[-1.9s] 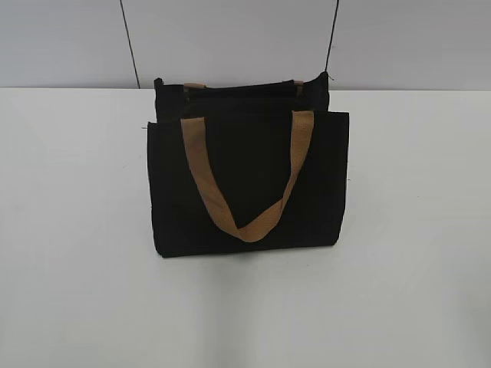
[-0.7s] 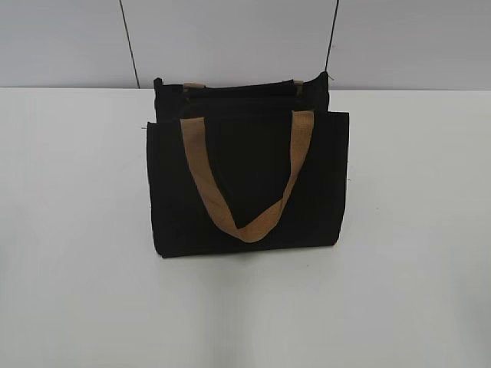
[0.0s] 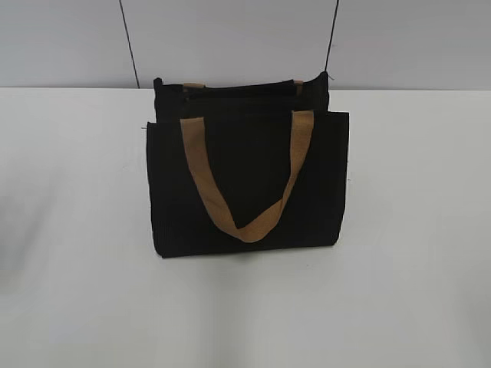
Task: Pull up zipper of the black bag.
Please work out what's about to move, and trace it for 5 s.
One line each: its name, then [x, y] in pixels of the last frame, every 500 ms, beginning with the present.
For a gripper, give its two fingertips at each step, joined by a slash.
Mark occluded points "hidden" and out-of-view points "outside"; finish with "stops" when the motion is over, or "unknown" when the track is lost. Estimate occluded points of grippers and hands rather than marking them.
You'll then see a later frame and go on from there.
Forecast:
robot's left gripper: outside [83, 152]/[103, 166] [144, 167]/[154, 183] [178, 168]/[185, 179] [177, 155]/[177, 156] [133, 79]/[134, 81] [125, 70]/[126, 71] [126, 70]/[127, 71] [126, 58]/[127, 59] [125, 55]/[126, 56] [126, 53]/[128, 54]
robot's right gripper: outside outside outside outside outside outside outside outside outside [272, 77]/[327, 80] [135, 90]/[163, 93]

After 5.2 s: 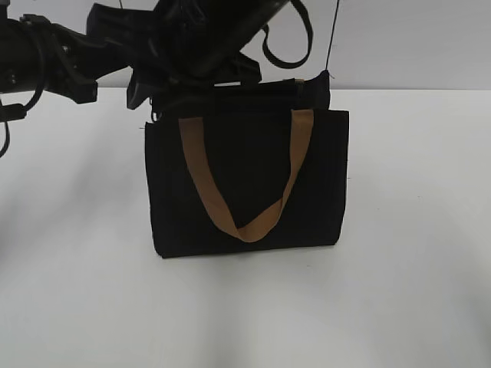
black tote bag with brown handles: [246, 168] [246, 167] [245, 167] [245, 166] [244, 164] [244, 162] [246, 168] [242, 174] [235, 174] [238, 172] [238, 169]
robot's left gripper: [127, 53]/[128, 54] [127, 53]/[128, 53] [130, 50]/[131, 51] [134, 43]/[135, 44] [137, 39]/[138, 39] [137, 39]/[138, 39] [136, 56]/[137, 57] [110, 98]/[111, 98] [99, 91]/[100, 91] [99, 92]/[100, 92] [93, 94]/[94, 93]
robot's right gripper: [123, 103]/[144, 107] [141, 108]/[165, 114] [126, 110]/[157, 119] [128, 99]/[160, 108] [137, 98]/[169, 105] [151, 92]/[156, 93] [161, 99]/[161, 99] [134, 106]/[134, 106] [163, 121]/[163, 121] [200, 107]/[200, 107] [188, 92]/[188, 92]

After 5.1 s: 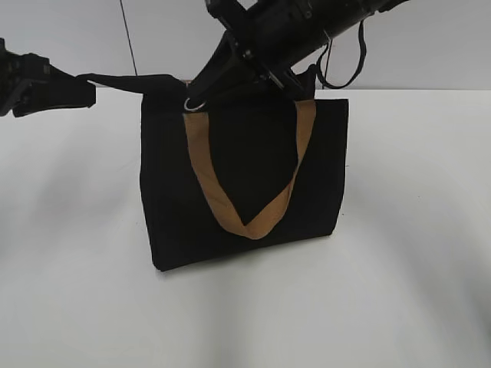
robot's left gripper: [93, 94]/[94, 93] [87, 109]/[89, 109] [84, 109]/[85, 109] [72, 110]/[85, 107] [59, 111]/[87, 102] [112, 105]/[144, 100] [76, 88]/[114, 94] [43, 122]/[83, 135] outside outside outside
robot's right gripper: [190, 94]/[190, 94] [238, 98]/[238, 98] [288, 94]/[288, 94] [285, 70]/[303, 82] [328, 66]/[358, 69] [367, 45]/[404, 25] [441, 154]/[479, 126] [436, 169]/[475, 144] outside outside outside

